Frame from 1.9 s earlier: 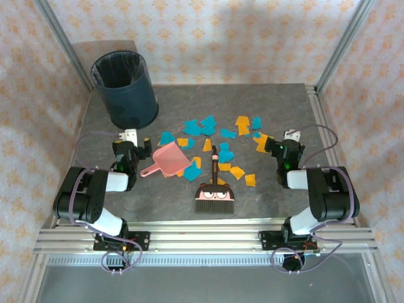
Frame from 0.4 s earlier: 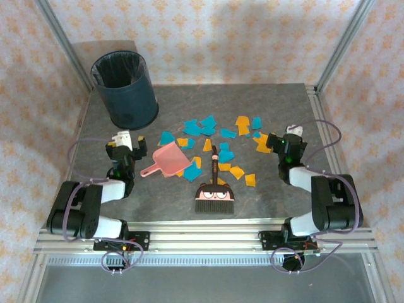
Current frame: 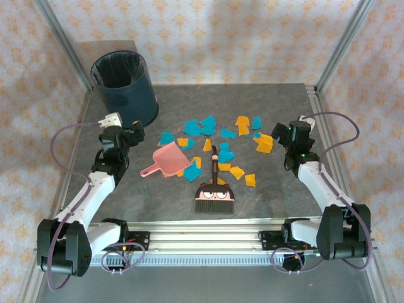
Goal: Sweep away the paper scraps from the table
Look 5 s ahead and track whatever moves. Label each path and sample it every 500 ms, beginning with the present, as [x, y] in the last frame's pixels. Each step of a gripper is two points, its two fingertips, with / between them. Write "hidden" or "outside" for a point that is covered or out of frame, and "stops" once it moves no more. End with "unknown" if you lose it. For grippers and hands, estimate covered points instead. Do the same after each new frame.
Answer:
brown cartoon hand brush: [215, 188] [215, 188] [215, 188] [215, 188] [214, 188] [213, 187] [213, 179] [214, 171] [215, 163] [215, 162] [215, 159]
robot's left gripper: [112, 131]/[135, 124] [158, 147]/[180, 145] [199, 163]/[213, 164] [210, 172]/[219, 173] [210, 175]/[218, 176] [212, 176]/[216, 177] [214, 172]/[218, 173] [221, 155]/[224, 157] [224, 148]/[226, 151] [223, 147]/[226, 150] [224, 141]/[226, 143]
robot's right gripper: [282, 128]/[303, 138] [279, 144]/[299, 156] [275, 150]/[296, 162] [275, 151]/[295, 163] [275, 152]/[295, 164] [275, 153]/[294, 165] [270, 153]/[289, 165] [258, 147]/[272, 157] [245, 139]/[252, 145] [239, 135]/[245, 140] [237, 134]/[242, 139]

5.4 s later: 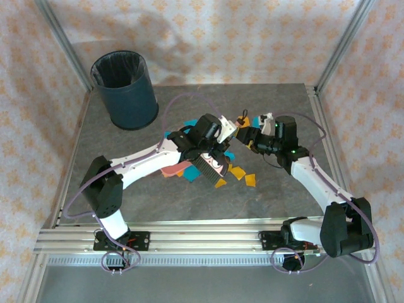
brown cartoon hand brush: [216, 157] [218, 160] [218, 160] [224, 158] [230, 155] [234, 155] [237, 156] [239, 156] stops
pink dustpan: [169, 160] [169, 160] [169, 160] [169, 160] [169, 160] [169, 160] [169, 160] [169, 160] [169, 160] [170, 158] [171, 151]
robot's left gripper: [224, 141]/[227, 144] [227, 145]/[230, 147] [229, 146]/[231, 149] [228, 146]/[230, 150] [221, 140]/[228, 152] [179, 136]/[191, 148] [150, 149]/[162, 162] [144, 159]/[152, 172] [148, 165]/[154, 176] [150, 170]/[153, 175] [149, 161]/[152, 165]
robot's right gripper: [235, 134]/[240, 139] [233, 134]/[237, 137] [228, 136]/[232, 139] [229, 138]/[232, 140] [238, 133]/[242, 135] [249, 130]/[253, 132] [252, 131]/[256, 133] [252, 132]/[256, 134] stops

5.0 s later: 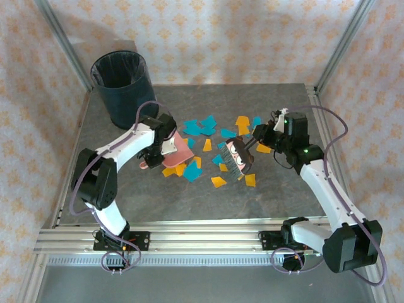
brown cartoon hand brush: [241, 154] [251, 159] [259, 163] [259, 163] [259, 164] [257, 163] [253, 158] [242, 157] [230, 164] [235, 164] [247, 157]
pink dustpan: [171, 151] [190, 154] [206, 157] [206, 158] [206, 159] [205, 158] [202, 150] [197, 147] [191, 149] [191, 154] [194, 158]
orange paper scrap: [218, 182] [218, 182] [218, 182] [218, 182] [218, 182] [218, 182] [218, 182] [218, 182] [218, 182] [226, 175] [237, 165]
blue paper scrap: [220, 159] [223, 158] [226, 157] [226, 157] [226, 157] [226, 157] [223, 158] [222, 158] hidden [228, 155] hidden
robot's left gripper: [149, 161]/[152, 165] [180, 156]/[181, 160] [186, 159]/[188, 166] [181, 159]/[185, 167] [187, 160]/[190, 169] [188, 164]/[189, 168] [185, 156]/[186, 160] [172, 153]/[173, 157] [169, 159]/[171, 163] [166, 163]/[168, 167] [169, 167]/[171, 171]
robot's right gripper: [255, 130]/[259, 132] [267, 135]/[272, 137] [273, 141]/[278, 143] [272, 142]/[277, 145] [271, 143]/[276, 145] [271, 143]/[276, 145] [271, 139]/[276, 141] [254, 132]/[258, 133] [238, 142]/[242, 143] [244, 141]/[248, 142] [258, 136]/[263, 137]

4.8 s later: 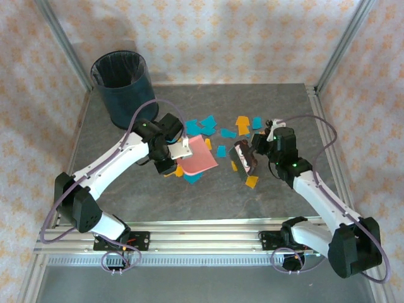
brown cartoon hand brush: [247, 157] [246, 158] [246, 169] [253, 162] [254, 159] [280, 158] [289, 165] [280, 165] [270, 164] [261, 164] [254, 164]
pink dustpan: [193, 157] [194, 159] [195, 160] [195, 162] [198, 167] [208, 172] [215, 173] [219, 173] [223, 173] [227, 174] [228, 175]
orange paper scrap: [237, 165] hidden hidden hidden hidden [250, 157] [250, 157] [248, 157] [245, 158] [243, 159] [239, 161]
orange paper scrap: hidden hidden [254, 165] hidden hidden [259, 160] [259, 160] [255, 160] [251, 159] [247, 159] hidden
orange paper scrap: [252, 181] [252, 182] hidden hidden [263, 171] [263, 171] [263, 171] [258, 173] [254, 174] [249, 175] [243, 176]
robot's left gripper: [168, 166]/[170, 170] [170, 167]/[172, 171] [170, 168]/[171, 172] [171, 169]/[172, 173] [175, 173]/[177, 178] [186, 175]/[187, 179] [194, 176]/[195, 180] [200, 177]/[202, 181] [204, 178]/[205, 182] [205, 178]/[207, 182] [206, 179]/[208, 183]
robot's right gripper: [256, 136]/[260, 137] [254, 137]/[259, 138] [250, 148]/[254, 147] [255, 140]/[260, 139] [258, 139]/[263, 138] [288, 139]/[294, 141] [292, 146]/[298, 147] [283, 145]/[289, 146] [275, 143]/[281, 144] [267, 143]/[272, 143] [263, 143]/[268, 144]

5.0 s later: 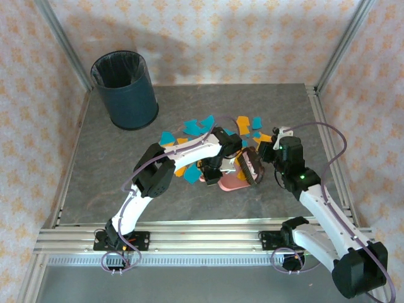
brown cartoon hand brush: [254, 163] [255, 165] [254, 167] [259, 165] [267, 161] [269, 162] [260, 168] [250, 171] [256, 163] [266, 152] [261, 152]
pink dustpan: [228, 175] [226, 176] [222, 171] [218, 172] [215, 176] [214, 180] [218, 183] [220, 183] [220, 179] [219, 174] [219, 172]
orange paper scrap: [243, 175] [244, 177] [243, 176] [243, 177] [243, 179] [243, 180] [243, 180] [236, 181] [233, 178] [230, 172] [229, 170]
robot's left gripper: [206, 179]/[208, 183] [204, 180]/[205, 184] [201, 176]/[203, 180] [196, 175]/[198, 179] [192, 179]/[194, 183] [192, 187]/[194, 191] [195, 187]/[197, 191] [199, 186]/[201, 190] [197, 182]/[199, 186] [197, 180]/[199, 184] [197, 177]/[199, 181]
robot's right gripper: [263, 143]/[268, 144] [265, 144]/[270, 145] [263, 145]/[268, 146] [266, 144]/[271, 144] [278, 138]/[283, 139] [278, 143]/[284, 145] [270, 148]/[275, 149] [261, 150]/[266, 150] [266, 142]/[270, 143] [276, 131]/[281, 132] [263, 130]/[269, 130]

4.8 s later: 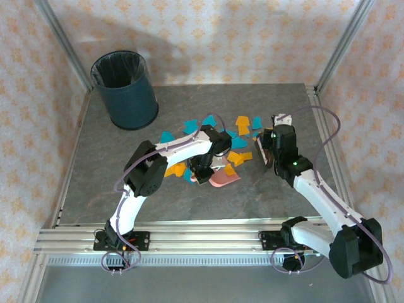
brown cartoon hand brush: [265, 150] [255, 156] [254, 156] [268, 148] [283, 142] [288, 137] [275, 138] [262, 149] [254, 158] [256, 162] [264, 157]
pink dustpan: [218, 172] [220, 171] [222, 170] [225, 169] [228, 168] [230, 168] stops
orange paper scrap: [234, 157] [231, 160] [230, 163] [230, 167] [231, 169] stops
orange paper scrap: [246, 156] [239, 161] [236, 165] [238, 168] [241, 169] [243, 169] [243, 169] [243, 169] [239, 170] stops
orange paper scrap: [239, 160] [234, 163] [232, 167] [232, 170] [234, 171] stops
orange paper scrap: hidden hidden hidden [264, 146] [264, 146] [264, 146] [260, 149] [249, 158] [240, 166] [237, 168] [237, 168]
orange paper scrap: [263, 139] hidden hidden [263, 139] [263, 139] [263, 139] [258, 142] [248, 151] [239, 161] [237, 163] [236, 164]
small blue paper scrap: [256, 134] hidden hidden [256, 134] [256, 134] [256, 134] [255, 136] [248, 144] [239, 153] stops
robot's left gripper: [197, 178]/[199, 182] [198, 178]/[200, 181] [198, 177]/[201, 180] [202, 175]/[204, 178] [207, 174]/[210, 178] stops
robot's right gripper: [269, 130]/[275, 130] [255, 130]/[260, 130] [247, 140]/[252, 139] [264, 131]/[270, 130] [292, 122]/[297, 123] [287, 119]/[293, 120] [270, 120]/[275, 119] [254, 131]/[259, 129] [252, 139]/[257, 137] [257, 140]/[262, 139] [266, 134]/[271, 134]

